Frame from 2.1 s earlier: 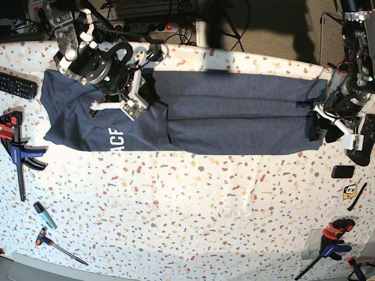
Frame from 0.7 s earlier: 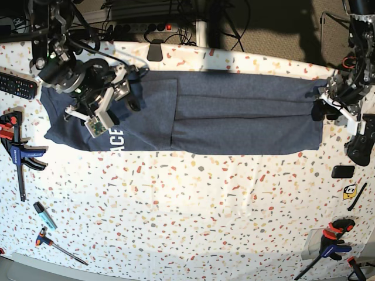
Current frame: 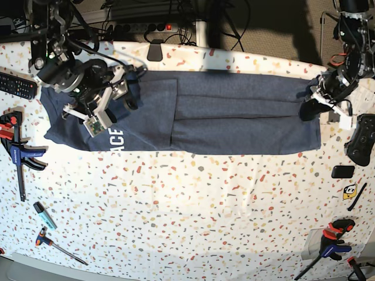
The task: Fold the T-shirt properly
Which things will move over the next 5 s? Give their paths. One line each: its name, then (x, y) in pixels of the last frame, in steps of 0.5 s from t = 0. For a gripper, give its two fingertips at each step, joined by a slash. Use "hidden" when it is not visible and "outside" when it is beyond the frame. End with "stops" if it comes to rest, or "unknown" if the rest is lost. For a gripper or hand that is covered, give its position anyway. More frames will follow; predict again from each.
dark blue printed T-shirt: (180, 113) (199, 115) (188, 116) (179, 115) stops
robot's left gripper: (301, 116)/(299, 116) (321, 123)/(320, 123) (293, 130)/(291, 130) (218, 123)/(216, 123) (204, 128)/(186, 121) (239, 128)/(222, 123) (211, 112)/(195, 107) (191, 148)/(174, 142) (195, 150)/(179, 144) (195, 149)/(180, 145) (182, 161)/(168, 155)
robot's right gripper: (141, 110)/(124, 124) (140, 109)/(123, 123) (141, 109)/(124, 122) (141, 109)/(123, 123) (141, 109)/(123, 123) (141, 109)/(123, 123) (141, 109)/(123, 123) (141, 109)/(123, 123) (119, 119)/(101, 130) (83, 126)/(65, 134) (83, 122)/(65, 130)

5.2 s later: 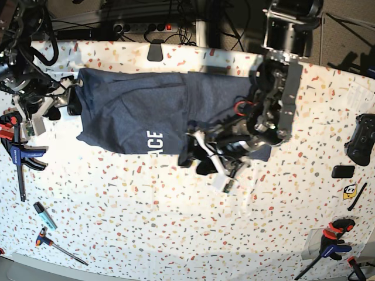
dark blue printed T-shirt: (176, 114) (176, 114) (176, 114) (176, 114) (177, 114) (177, 114) (171, 115) (163, 116) (180, 117) (203, 119) (211, 116)
robot's left gripper: (191, 169)/(176, 161) (249, 149)/(234, 144) (299, 123)/(283, 121) (298, 111)/(283, 108) (298, 111)/(283, 108) (298, 111)/(283, 108) (298, 111)/(283, 108) (299, 102)/(283, 99) (290, 99)/(275, 96) (290, 99)/(275, 95) (293, 99)/(278, 95)
robot's right gripper: (82, 120)/(65, 127) (86, 109)/(69, 116) (75, 104)/(59, 111) (71, 108)/(58, 110) (98, 106)/(86, 110) (108, 108)/(95, 112) (109, 115)/(107, 115) (88, 123)/(86, 123) (178, 128)/(176, 130) (252, 116)/(250, 118) (289, 129)/(275, 146)

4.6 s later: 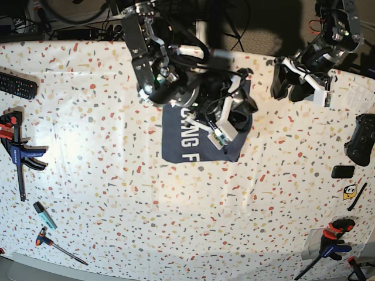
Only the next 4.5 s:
dark blue printed T-shirt: (205, 119) (213, 115) (216, 114) (216, 124) (211, 137) (208, 143) (206, 148) stops
robot's left gripper: (290, 99)/(275, 95) (295, 100)/(280, 96) (239, 78)/(238, 78) (224, 97)/(223, 97) (228, 150)/(227, 149) (252, 155)/(251, 155) (273, 90)/(273, 90) (305, 9)/(304, 9) outside outside
robot's right gripper: (261, 113)/(256, 119) (281, 131)/(267, 148) (188, 162)/(188, 162) (176, 153)/(176, 154) (182, 114)/(182, 114) (134, 149)/(134, 149) (63, 85)/(63, 85) outside outside outside

